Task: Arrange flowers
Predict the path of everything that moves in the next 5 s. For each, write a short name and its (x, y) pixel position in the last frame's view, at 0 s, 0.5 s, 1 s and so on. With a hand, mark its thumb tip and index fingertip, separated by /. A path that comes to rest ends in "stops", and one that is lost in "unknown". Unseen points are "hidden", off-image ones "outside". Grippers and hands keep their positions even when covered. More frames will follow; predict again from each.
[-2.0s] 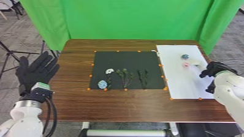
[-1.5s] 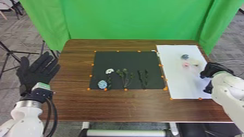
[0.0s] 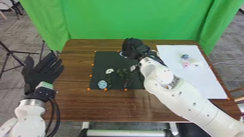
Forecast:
light blue flower: (124, 54) (119, 60) (118, 64) (119, 67) stops
left hand: (29, 57)/(53, 53) (34, 54)/(57, 51) (30, 55)/(53, 51) (28, 55)/(51, 51) (28, 56)/(51, 51) (26, 57)/(49, 52) (23, 58)/(47, 54) (25, 59)/(50, 54) stops
right hand: (126, 56)/(123, 54) (120, 62)/(116, 60) (120, 66)/(116, 64) (121, 68)/(118, 66) (124, 68)/(121, 67) (147, 62)/(142, 60) (178, 59)/(172, 59) (187, 65)/(181, 66) (187, 67)/(183, 67) (186, 66)/(183, 65) (164, 55)/(161, 53)

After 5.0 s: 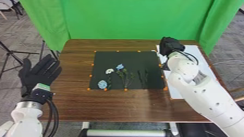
left hand: (26, 59)/(50, 55) (30, 57)/(53, 54) (32, 57)/(55, 54) (32, 58)/(54, 54) (32, 58)/(53, 54) (30, 58)/(52, 54) (26, 59)/(48, 56) (21, 62)/(46, 57) stops
right hand: (164, 55)/(161, 53) (134, 62)/(131, 60) (131, 71)/(128, 70) (130, 70)/(127, 69) (142, 66)/(137, 65) (161, 61)/(155, 59) (197, 60)/(190, 59) (191, 59)/(185, 60) (193, 61)/(187, 62) (194, 65)/(191, 66) (177, 57)/(174, 56)

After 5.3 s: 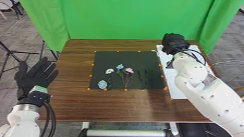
large white flower: hidden (145, 62) (143, 68) (144, 68) (143, 70) stops
dark blue-gray flower: hidden (185, 57) (185, 57) (185, 57) (185, 57) hidden hidden (185, 57) hidden hidden (180, 62)
left hand: (22, 62)/(46, 58) (22, 60)/(46, 56) (22, 60)/(45, 56) (21, 60)/(44, 56) (21, 60)/(43, 56) (25, 59)/(47, 55) (28, 58)/(51, 54) (31, 57)/(53, 53) stops
right hand: (167, 53)/(164, 50) (147, 63)/(144, 61) (145, 69)/(142, 67) (146, 69)/(143, 67) (146, 70)/(143, 70) (164, 64)/(158, 63) (180, 58)/(172, 57) (185, 57)/(179, 56) (187, 61)/(183, 62) (186, 61)/(182, 61) (184, 61)/(181, 60)

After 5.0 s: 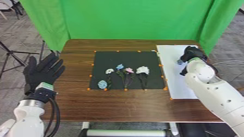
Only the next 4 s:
dark blue-gray flower: (180, 62) (179, 62) (178, 62) (164, 66) (152, 78) stops
left hand: (32, 57)/(53, 53) (32, 57)/(53, 53) (32, 57)/(53, 53) (32, 57)/(54, 53) (33, 56)/(54, 53) (32, 56)/(53, 53) (32, 57)/(53, 53) (31, 56)/(52, 52) (26, 57)/(45, 50)
right hand: (185, 61)/(181, 59) (180, 63)/(176, 63) (180, 64)/(177, 62) (167, 68)/(164, 66) (156, 79)/(153, 76) (156, 79)/(152, 76) (157, 77)/(152, 74) (169, 64)/(166, 54) (177, 55)/(181, 38)

